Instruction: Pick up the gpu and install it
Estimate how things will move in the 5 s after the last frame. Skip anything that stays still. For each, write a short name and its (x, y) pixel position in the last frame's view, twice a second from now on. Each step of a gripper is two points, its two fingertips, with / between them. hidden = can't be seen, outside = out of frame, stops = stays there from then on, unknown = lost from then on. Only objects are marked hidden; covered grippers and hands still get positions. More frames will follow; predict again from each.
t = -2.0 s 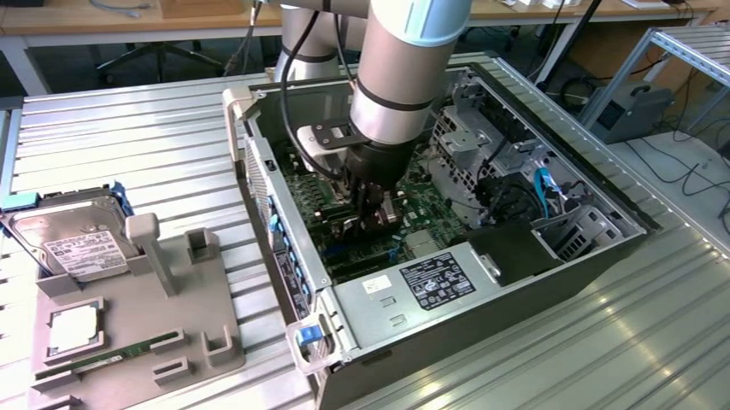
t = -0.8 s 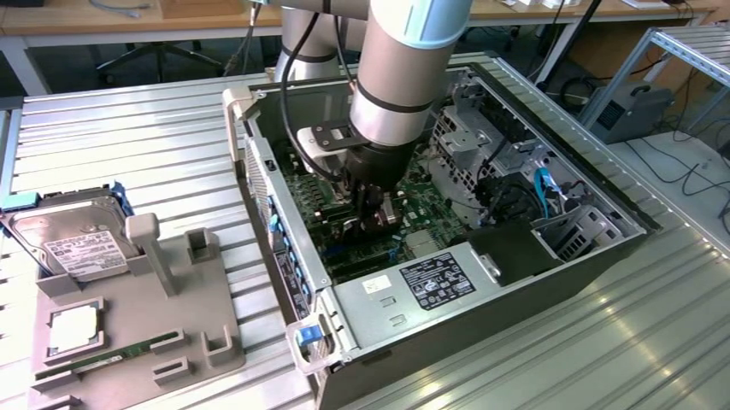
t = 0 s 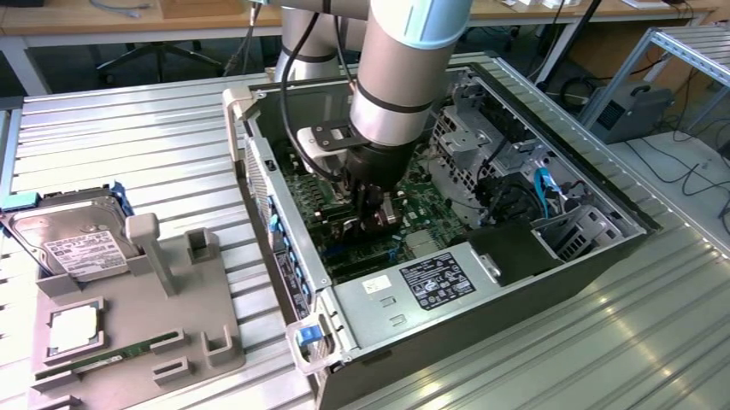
gripper: (354, 220)/(358, 230) (353, 213)/(361, 230) (356, 197)/(365, 215) (359, 186)/(368, 204) (364, 184)/(374, 202) (364, 184)/(374, 202) (364, 184)/(374, 202) (367, 189)/(371, 197) (369, 193)/(369, 193) (367, 191)/(367, 191) (365, 197)/(366, 197)

